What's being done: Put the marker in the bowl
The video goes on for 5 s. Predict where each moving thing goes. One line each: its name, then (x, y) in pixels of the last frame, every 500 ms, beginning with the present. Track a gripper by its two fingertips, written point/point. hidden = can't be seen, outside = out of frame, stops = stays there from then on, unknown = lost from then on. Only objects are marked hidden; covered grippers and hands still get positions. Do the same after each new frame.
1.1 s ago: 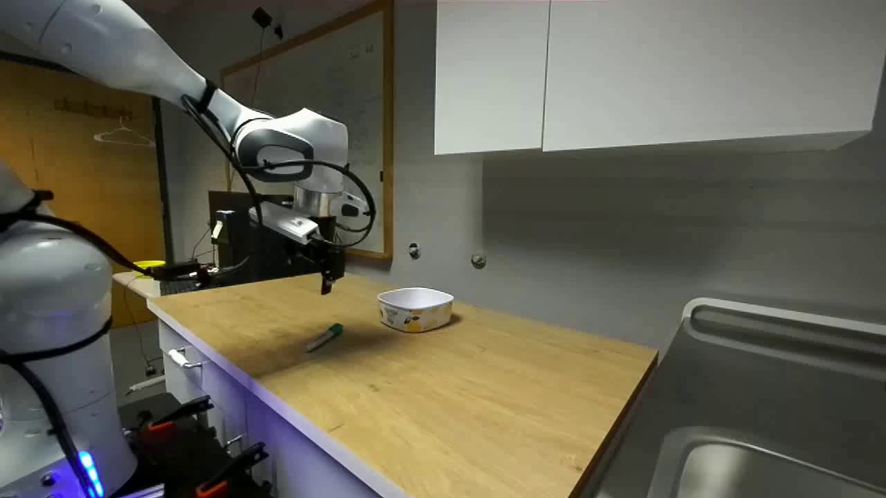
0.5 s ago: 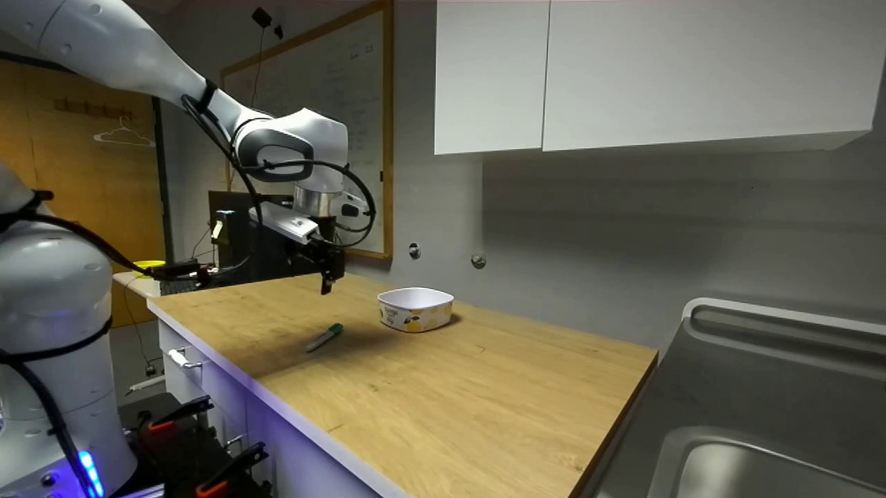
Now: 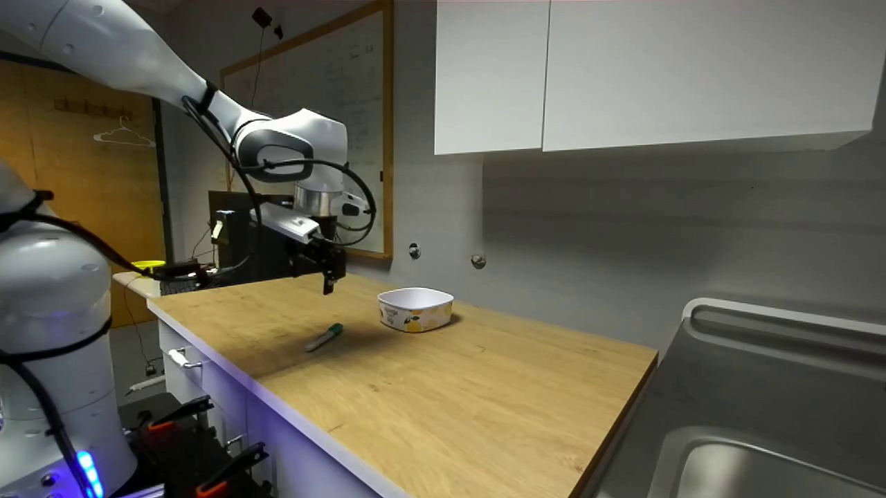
green-capped marker: (324, 338) (324, 338) (324, 338) (321, 338) (317, 336) (317, 336) (317, 336) (317, 336) (321, 338) (326, 330) (330, 315)
gripper: (327, 293)/(298, 277) (348, 309)/(319, 296) (354, 345)/(325, 332) (352, 355)/(323, 344) (346, 329)/(315, 321) (343, 320)/(312, 313) (338, 332)/(309, 324) (336, 341)/(308, 332) (335, 343)/(317, 337) (333, 341)/(327, 339) (335, 326)/(330, 324)

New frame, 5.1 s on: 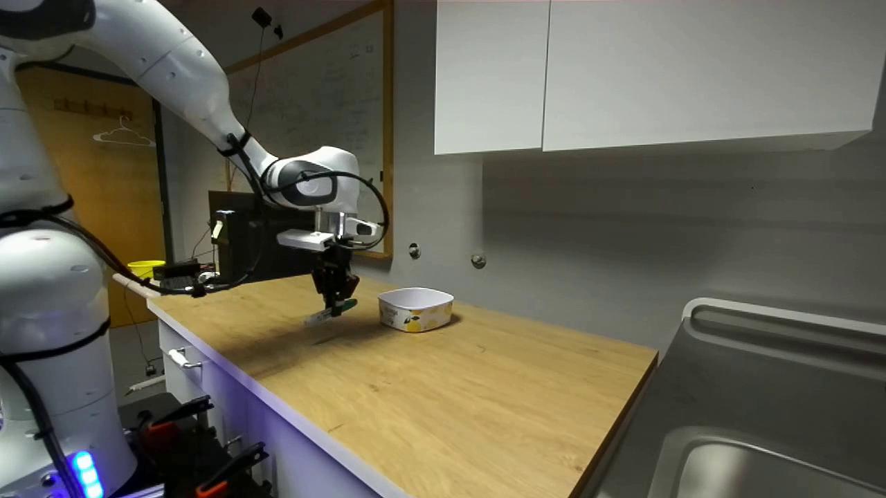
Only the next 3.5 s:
green-capped marker: (331, 311) (337, 261) (354, 232) (391, 240) (411, 254) (429, 269) (428, 282) (426, 293)
gripper: (336, 315)/(331, 313) (343, 263)/(338, 261) (358, 233)/(354, 231) (394, 240)/(389, 239) (425, 251)/(420, 249) (434, 270)/(429, 268) (432, 284)/(428, 281) (429, 297)/(424, 294)

